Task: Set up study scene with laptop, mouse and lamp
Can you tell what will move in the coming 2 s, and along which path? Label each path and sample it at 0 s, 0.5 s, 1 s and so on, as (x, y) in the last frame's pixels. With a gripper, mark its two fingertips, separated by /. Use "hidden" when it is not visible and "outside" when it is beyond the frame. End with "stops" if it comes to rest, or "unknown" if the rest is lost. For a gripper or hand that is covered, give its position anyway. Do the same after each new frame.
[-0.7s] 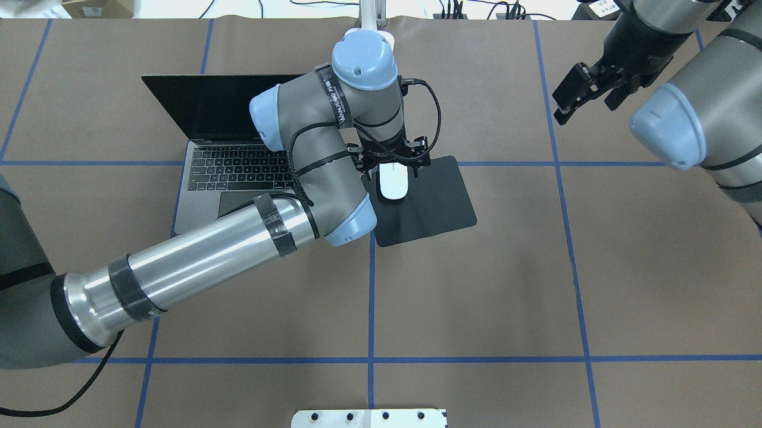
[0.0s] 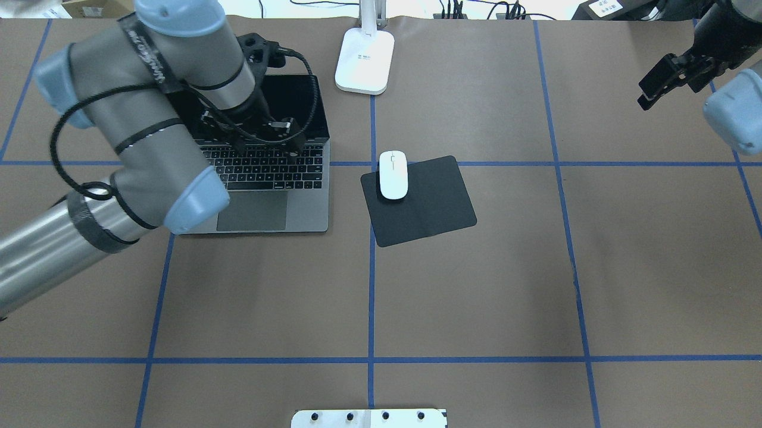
robot's left gripper: (246, 152)/(293, 160) (102, 110)/(146, 126) outside/(21, 87) outside outside
robot's right gripper: (644, 105)/(691, 89) (656, 104)/(704, 86) (699, 103)/(751, 89) outside outside

